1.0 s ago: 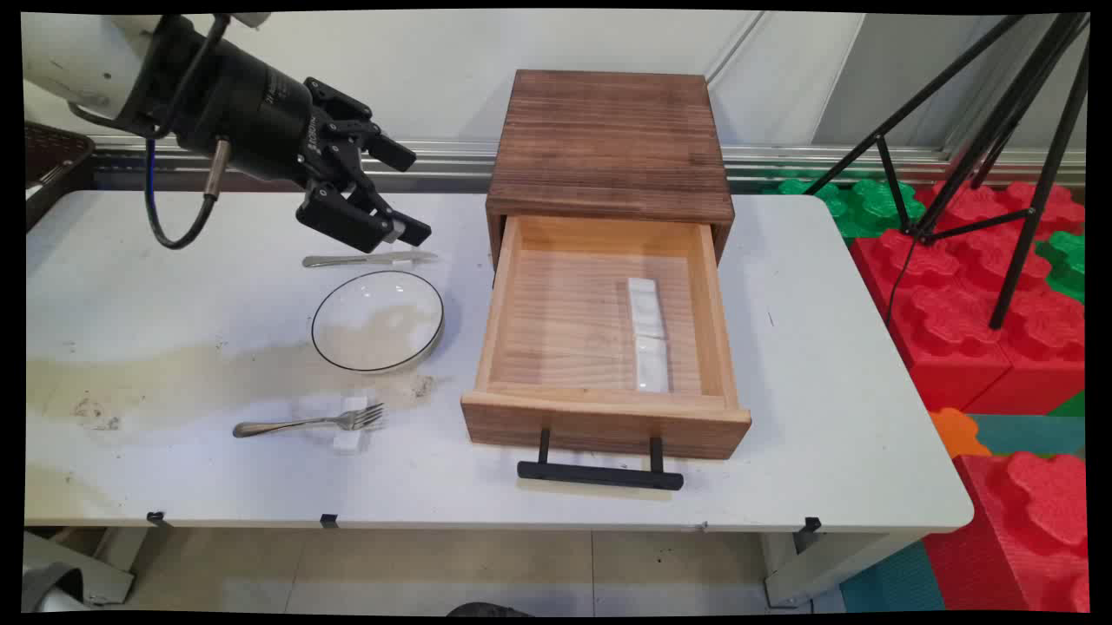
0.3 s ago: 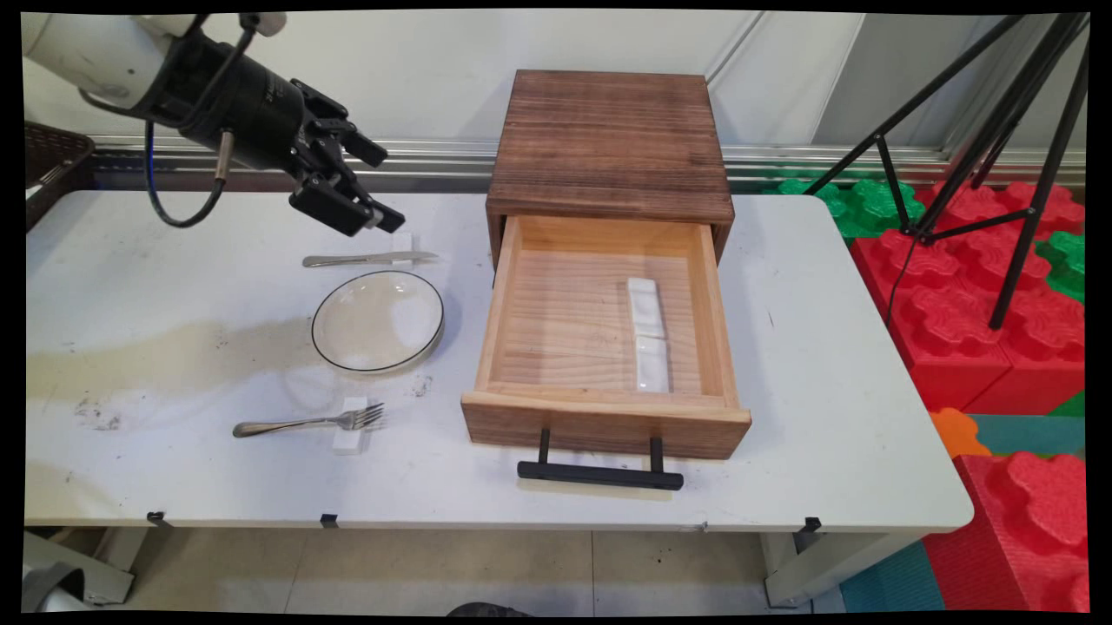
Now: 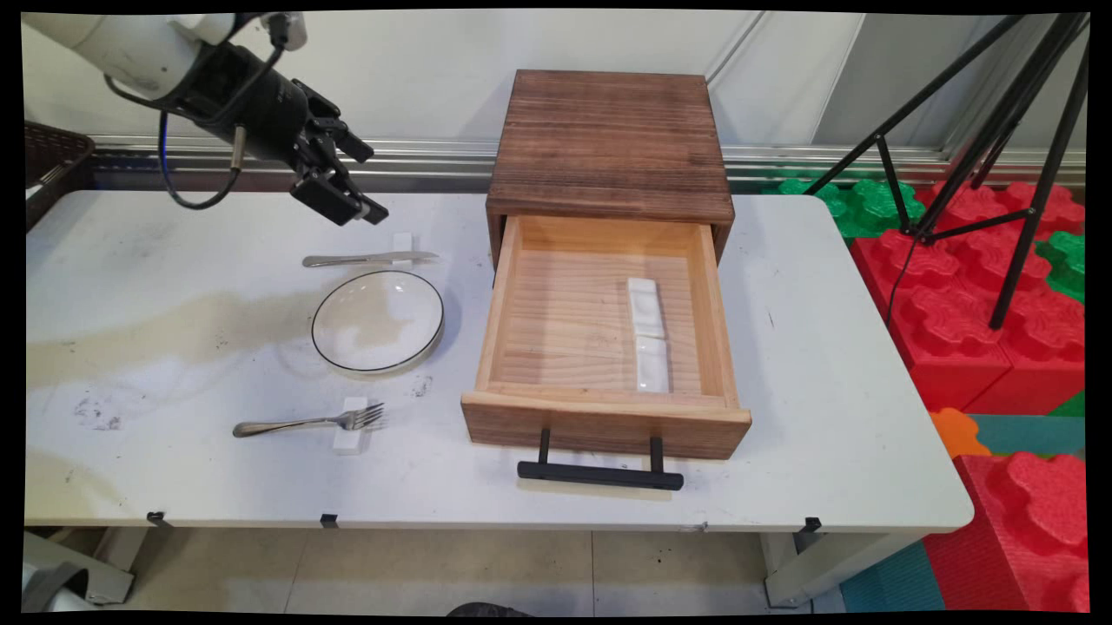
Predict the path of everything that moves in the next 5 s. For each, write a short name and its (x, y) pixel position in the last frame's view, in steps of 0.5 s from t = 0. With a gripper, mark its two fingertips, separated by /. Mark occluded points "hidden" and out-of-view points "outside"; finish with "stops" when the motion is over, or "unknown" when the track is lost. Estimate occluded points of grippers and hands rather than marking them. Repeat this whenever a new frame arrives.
silver table knife: (370, 259) (370, 259) (370, 259) (370, 259) (370, 259) (370, 259) (370, 259) (370, 254) (365, 245) (352, 209) (353, 163)
black robot gripper: (384, 217)/(370, 154) (375, 212)/(363, 154) (372, 219)/(363, 167) (367, 235)/(362, 187) (367, 252)/(367, 207) (367, 264)/(370, 219) (370, 270)/(373, 226) (375, 261)/(377, 247) (370, 252)/(372, 240) (357, 216)/(359, 205) (360, 170)/(361, 160)

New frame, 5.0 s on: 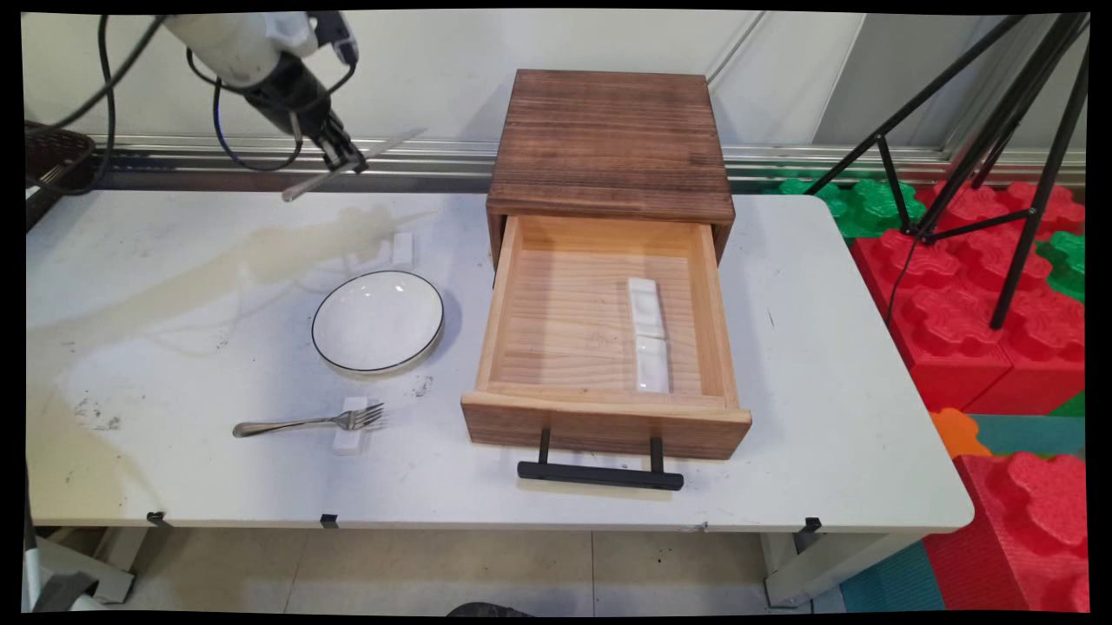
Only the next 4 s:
silver table knife: (353, 163) (403, 144) (476, 156) (549, 190) (615, 229) (627, 265) (619, 288) (610, 297) (606, 306)
black robot gripper: (360, 170)/(361, 160) (409, 153)/(411, 141) (478, 166)/(480, 153) (548, 201)/(550, 187) (613, 241)/(615, 227) (627, 276)/(629, 262) (620, 299)/(622, 285) (609, 308)/(611, 294) (605, 314)/(606, 300)

